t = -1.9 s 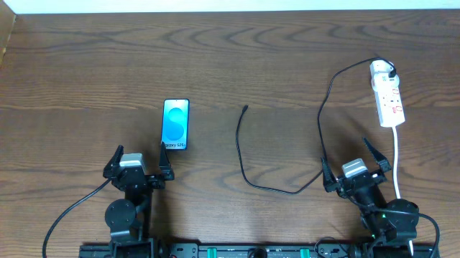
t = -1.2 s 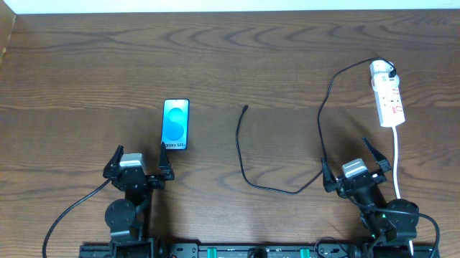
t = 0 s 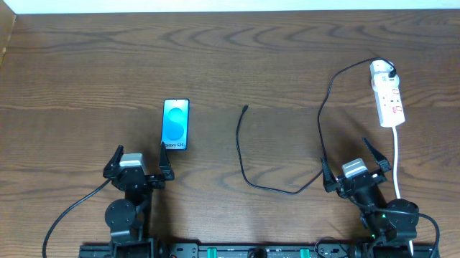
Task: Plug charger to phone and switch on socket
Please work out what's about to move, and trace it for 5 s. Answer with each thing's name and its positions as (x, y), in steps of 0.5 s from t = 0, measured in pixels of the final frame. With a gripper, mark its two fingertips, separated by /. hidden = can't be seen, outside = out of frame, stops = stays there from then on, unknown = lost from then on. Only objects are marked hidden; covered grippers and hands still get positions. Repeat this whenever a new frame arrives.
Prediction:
robot's left gripper: (124, 146)/(163, 145) (124, 146)/(163, 145) (124, 146)/(163, 145) (124, 146)/(163, 145) (124, 146)/(163, 145) (124, 146)/(163, 145) (124, 146)/(163, 145) (123, 146)/(163, 144) (123, 146)/(162, 144) (119, 129)/(159, 126) (118, 93)/(158, 88)

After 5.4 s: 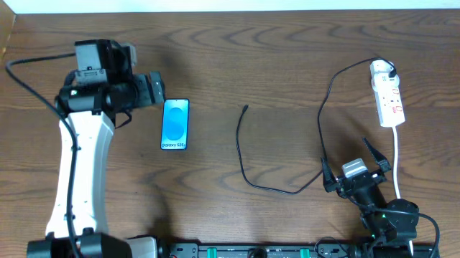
robot's left gripper: (129, 92)/(165, 86) (136, 92)/(170, 85) (143, 92)/(177, 84) (157, 117)/(189, 111) (160, 118)/(191, 112) (161, 121)/(191, 116) (161, 122)/(191, 118) (164, 124)/(193, 120) stops

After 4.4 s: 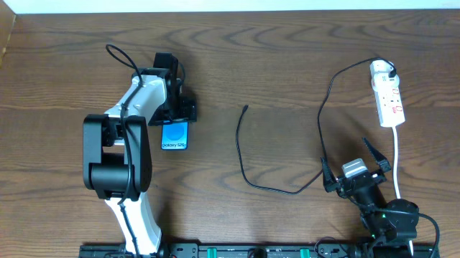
blue-screen smartphone: (175, 124) (177, 125) (182, 125) (190, 122) (187, 125) (186, 125) (186, 126) (185, 127) (184, 129) (181, 131) (181, 123)
robot's left gripper: (164, 123)/(192, 121) (166, 122)/(190, 120) (171, 123)/(195, 120) (182, 117)/(205, 110) (176, 124)/(199, 118) (175, 125)/(200, 121) (174, 127)/(200, 124) (173, 127)/(200, 125) (173, 129)/(197, 126) (168, 133)/(193, 130) (169, 120)/(194, 117)

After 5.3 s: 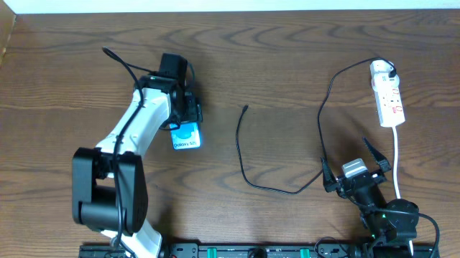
blue-screen smartphone: (184, 123) (185, 134) (185, 134) (185, 134) (185, 134) (191, 132) (205, 119) (217, 103) (219, 80) (214, 74) (215, 74)
robot's left gripper: (171, 120)/(197, 117) (173, 132)/(199, 129) (171, 134)/(202, 130) (173, 133)/(200, 130) (175, 132)/(198, 129) (181, 130)/(204, 125) (198, 125)/(218, 115) (212, 107)/(223, 91) (218, 82)/(220, 64) (214, 82)/(213, 57) (215, 83)/(213, 55)

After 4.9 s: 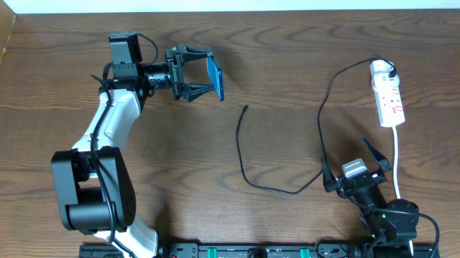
blue-screen smartphone: (215, 74) (214, 73) (214, 66) (213, 64) (214, 65) (214, 67) (214, 68) (214, 68) (214, 67) (213, 64) (211, 60)
robot's left gripper: (215, 83)/(213, 56) (215, 84)/(212, 55) (214, 74)/(211, 46) (214, 73)/(211, 45) (214, 72)/(211, 46) (214, 75)/(212, 50) (214, 77)/(212, 52) (215, 80)/(212, 52) (214, 76)/(211, 49) (213, 72)/(211, 47) (211, 67)/(208, 42)
robot's right gripper: (324, 156)/(362, 139) (324, 156)/(362, 139) (324, 156)/(362, 139) (324, 156)/(362, 139) (324, 156)/(362, 139) (324, 156)/(362, 139) (324, 156)/(362, 139) (324, 156)/(362, 139) (324, 156)/(362, 138) (322, 156)/(360, 139) (317, 150)/(352, 134)

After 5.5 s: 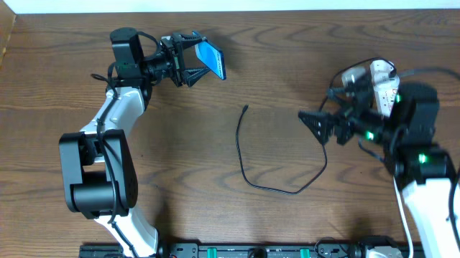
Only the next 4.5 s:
blue-screen smartphone: (209, 56) (220, 58) (231, 60) (236, 62) (243, 64) (243, 64) (253, 59) (263, 53) (259, 49) (246, 45)
robot's left gripper: (210, 65)/(206, 39) (215, 65)/(212, 40) (232, 71)/(231, 45) (237, 74)/(237, 48) (243, 77)/(244, 52) (244, 77)/(245, 52) (242, 76)/(243, 51) (243, 75)/(244, 52) (243, 60)/(245, 43) (234, 46)/(233, 30)
robot's right gripper: (301, 112)/(325, 92) (256, 91)/(274, 66) (230, 86)/(257, 73) (238, 76)/(257, 69) (236, 74)/(251, 69) (239, 71)/(245, 69) (244, 68)/(244, 68) (261, 59)/(261, 59) (262, 51)/(262, 51) (247, 46)/(247, 46)

